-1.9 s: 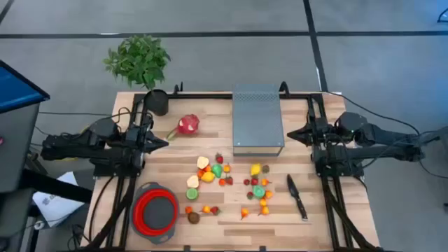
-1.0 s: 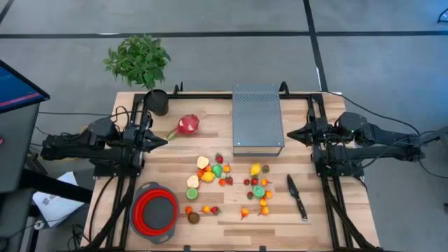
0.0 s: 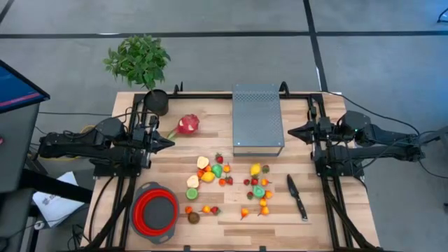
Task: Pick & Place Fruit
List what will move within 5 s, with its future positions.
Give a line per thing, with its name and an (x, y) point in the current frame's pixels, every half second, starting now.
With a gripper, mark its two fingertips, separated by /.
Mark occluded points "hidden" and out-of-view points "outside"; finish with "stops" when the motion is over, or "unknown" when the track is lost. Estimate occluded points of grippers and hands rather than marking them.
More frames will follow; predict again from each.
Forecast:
robot's left gripper: (176, 144)/(176, 144) (178, 144)/(178, 144) (182, 153)/(182, 153) (183, 164)/(183, 164) (192, 174)/(192, 174) (199, 184)/(199, 184) (202, 198)/(202, 198) (201, 216)/(201, 216) (179, 208)/(179, 208) (170, 207)/(170, 207) (160, 208)/(165, 209)

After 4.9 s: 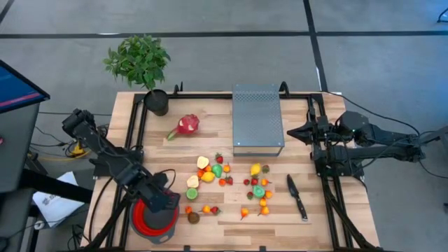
red and gray colander: (155, 213) (155, 213) (155, 213) (155, 213) (155, 213) (155, 213) (156, 213) (164, 207) (176, 189) (189, 172) (194, 162)
green lime half: (192, 194) (192, 194) (192, 194) (192, 194) (192, 194) (192, 194) (192, 194) (194, 194) (203, 193) (212, 193) (214, 193)
small orange fruit: (188, 210) (188, 210) (188, 210) (188, 210) (188, 210) (188, 210) hidden (190, 210) (196, 208) (203, 206) (204, 205)
robot's left gripper: (162, 209)/(165, 209) (159, 207)/(171, 208) (167, 205)/(178, 205) (173, 208)/(182, 207) (176, 210)/(185, 210) (179, 211)/(183, 211) (179, 215)/(180, 215) (183, 204)/(184, 204) (182, 187)/(183, 187) (184, 179)/(184, 180) (186, 174)/(187, 174)

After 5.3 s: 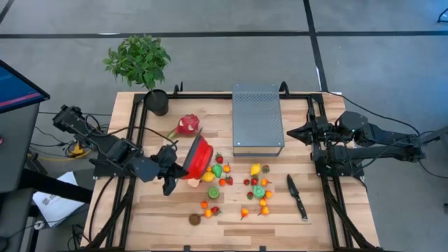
red and gray colander: (197, 157) (202, 143) (209, 121) (216, 99) (230, 88) (237, 78) (248, 79) (253, 96) (253, 105) (252, 115) (250, 119)
robot's left gripper: (189, 171)/(189, 172) (194, 162)/(194, 162) (202, 140)/(202, 141) (208, 122)/(208, 122) (223, 112)/(223, 113) (233, 101)/(234, 102) (242, 107)/(243, 107) (244, 119)/(244, 120) (239, 128)/(239, 129) (243, 138)/(243, 138) (241, 132)/(242, 135)

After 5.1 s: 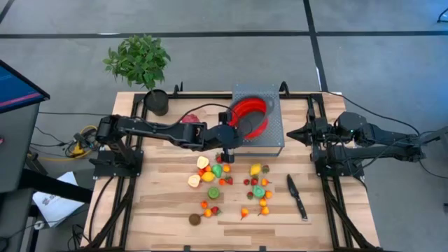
robot's left gripper: (241, 132)/(242, 135) (244, 131)/(244, 136) (250, 127)/(251, 135) (237, 121)/(239, 129) (227, 126)/(227, 127) (232, 149)/(232, 149) (215, 148)/(215, 148) (201, 139)/(201, 139) (186, 141)/(186, 141) (178, 141)/(178, 141) (178, 140)/(178, 141)
robot's right gripper: (286, 135)/(286, 135) (286, 135)/(286, 135) (286, 135)/(286, 135) (286, 135)/(286, 135) (286, 135)/(286, 135) (286, 135)/(286, 135) (286, 135)/(286, 135) (286, 135)/(286, 135) (287, 130)/(287, 130) (271, 122)/(271, 122) (274, 123)/(274, 123)

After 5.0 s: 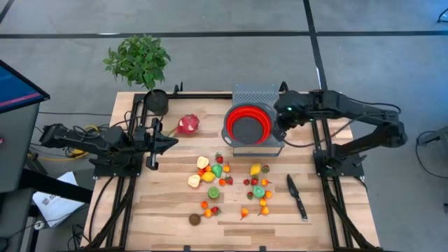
red and gray colander: (249, 125) (249, 125) (249, 125) (249, 125) (251, 130) (251, 118) (257, 93) (253, 94) (256, 95) stops
robot's right gripper: (274, 123)/(274, 123) (278, 128)/(283, 125) (272, 124)/(280, 119) (269, 125)/(275, 122) (270, 126)/(272, 125) (269, 106)/(269, 106) (273, 86)/(273, 86) (268, 85)/(268, 85) (271, 89)/(271, 89) stops

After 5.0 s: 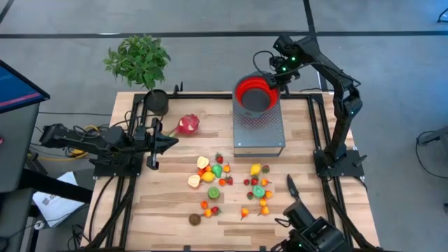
robot's right gripper: (270, 90)/(274, 89) (276, 84)/(283, 81) (289, 80)/(292, 76) (299, 106)/(299, 106) (295, 137)/(295, 137) (295, 164)/(295, 164) (303, 179)/(303, 179) (304, 188)/(304, 187) (299, 200)/(305, 194) (300, 211)/(307, 205) (297, 214)/(304, 209)

